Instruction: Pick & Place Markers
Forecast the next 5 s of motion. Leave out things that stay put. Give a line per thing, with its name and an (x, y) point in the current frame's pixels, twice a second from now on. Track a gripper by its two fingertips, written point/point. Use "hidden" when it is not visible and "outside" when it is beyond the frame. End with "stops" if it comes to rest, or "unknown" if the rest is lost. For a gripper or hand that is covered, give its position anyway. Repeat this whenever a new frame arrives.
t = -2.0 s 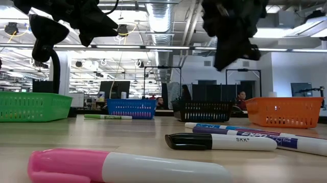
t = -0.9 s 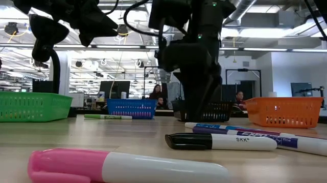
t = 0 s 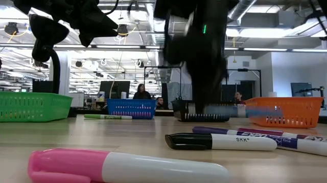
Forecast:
light blue marker: (235, 110) (272, 59) (274, 85) (275, 111) (274, 121) stops
green marker: (108, 117) (108, 117) (108, 117) (108, 117) (108, 117) (108, 117) (108, 117) (108, 117) (108, 117) (108, 110) (113, 68)
orange basket: (284, 112) (284, 112) (282, 112) (280, 112) (276, 112) stops
robot's left gripper: (118, 34)/(117, 28) (118, 34)/(117, 28) (117, 34)/(117, 28) (118, 34)/(117, 28) (117, 34)/(117, 28) (118, 54)/(117, 50) (109, 87)/(109, 86) (91, 102)/(91, 103) (87, 117)/(86, 119) (87, 119)/(86, 119) (93, 85)/(93, 84)
robot's right gripper: (200, 116)/(201, 116) (241, 62)/(242, 62) (251, 96)/(253, 96) (257, 115)/(262, 114) (236, 83)/(243, 85) (195, 26)/(200, 31) (194, 7)/(196, 12) (187, 19)/(188, 24) (183, 17)/(184, 22) (183, 20)/(184, 24) (168, 28)/(170, 34)

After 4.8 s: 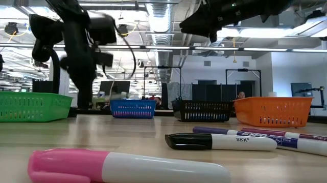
green marker: (107, 99) (121, 21) (123, 17) (125, 14) (126, 13) (127, 13) (127, 13) (127, 13) (128, 15) (132, 22) (153, 39)
robot's left gripper: (89, 104)/(88, 104) (106, 41)/(105, 40) (109, 38)/(108, 37) (114, 36)/(113, 35) (116, 39)/(116, 37) (117, 38)/(116, 36) (117, 38)/(117, 37) (118, 38)/(117, 37) (118, 39)/(118, 38) stops
robot's right gripper: (179, 25)/(180, 29) (153, 28)/(156, 39) outside/(131, 4) (129, 3)/(130, 9) (129, 4)/(129, 8) (129, 0)/(129, 4) outside/(129, 3) outside/(129, 2) (130, 2)/(130, 5) (131, 6)/(131, 8) (153, 28)/(154, 30)

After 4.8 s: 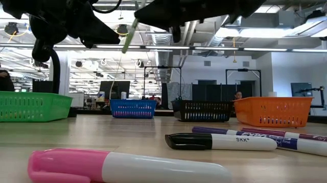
green marker: (134, 27) (181, 58) (228, 88) (275, 119) stops
robot's left gripper: (119, 41)/(118, 37) (119, 41)/(118, 37) (119, 41)/(118, 38) (119, 41)/(118, 37) (115, 32)/(113, 26) (80, 2)/outside outside outside outside (12, 75)/(10, 72) (99, 12)/(99, 9)
robot's right gripper: (134, 15)/(134, 17) (215, 57)/(216, 58) (254, 85)/(256, 86) (261, 93)/(266, 94) (242, 75)/(249, 78) (192, 32)/(194, 40) (174, 48)/(177, 55) (174, 47)/(176, 54) (174, 47)/(177, 54) (166, 42)/(169, 49) outside

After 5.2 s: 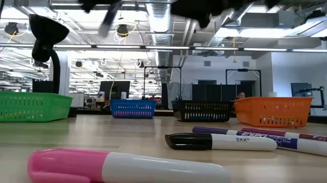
thick dark blue and white marker: (113, 9) (129, 5) (139, 2) (141, 1) (141, 1) (142, 3) (166, 40) (195, 86) (204, 112) (204, 116) (204, 116)
robot's left gripper: (119, 5)/(119, 2) outside outside outside outside outside (136, 21)/(134, 10) (99, 77)/(96, 71) (99, 77)/(96, 72) (109, 74)/(108, 69) (111, 73)/(111, 67)
robot's right gripper: (171, 4)/(170, 9) (148, 3)/(146, 10) outside outside outside outside (171, 41)/(172, 44) (196, 97)/(197, 97) (201, 103)/(202, 103) (205, 70)/(206, 75) (280, 96)/(279, 101)

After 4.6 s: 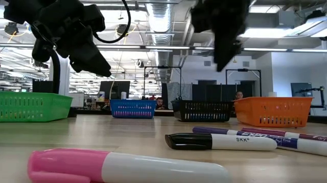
maroon marker: (288, 135) (288, 135) (288, 134) (281, 118) (263, 77) (265, 90) (271, 115) (272, 118) stops
robot's left gripper: (110, 75)/(109, 69) (112, 72)/(111, 66) (113, 71)/(112, 65) (113, 71)/(112, 65) (113, 71)/(112, 65) (113, 71)/(112, 65) (113, 71)/(112, 65) (113, 70)/(112, 65) (113, 70)/(112, 65) (116, 67)/(115, 61) (115, 68)/(114, 62)
robot's right gripper: (213, 66)/(215, 72) (294, 109)/(290, 113) (300, 140)/(296, 140) (287, 153)/(285, 152) (258, 67)/(258, 67) (247, 90)/(250, 90) (251, 104)/(256, 103) (231, 84)/(238, 87) (217, 58)/(222, 68) (214, 108)/(220, 110) (210, 123)/(216, 123)

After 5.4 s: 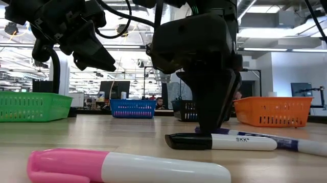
purple Expo marker: (265, 140) (272, 52) (263, 88) (269, 108) (271, 116) (271, 116) (271, 116) (271, 116) hidden hidden hidden
black-capped SKK marker: (221, 142) (221, 142) (221, 142) (221, 142) (221, 142) (221, 142) (221, 142) (221, 142) (219, 142) (215, 141) (212, 141)
robot's left gripper: (115, 69)/(113, 63) (115, 69)/(113, 63) (114, 69)/(113, 63) (114, 69)/(113, 63) (114, 69)/(113, 63) (106, 64)/(102, 57) (106, 61)/(101, 52) (107, 58)/(103, 49) stops
robot's right gripper: (209, 145)/(213, 142) (237, 60)/(238, 60) (239, 80)/(240, 80) (246, 102)/(249, 102) (226, 75)/(230, 76) (212, 40)/(211, 44) (230, 16)/(227, 23) (229, 68)/(217, 77) (217, 139)/(202, 135) (216, 154)/(203, 149) (213, 179)/(201, 167)

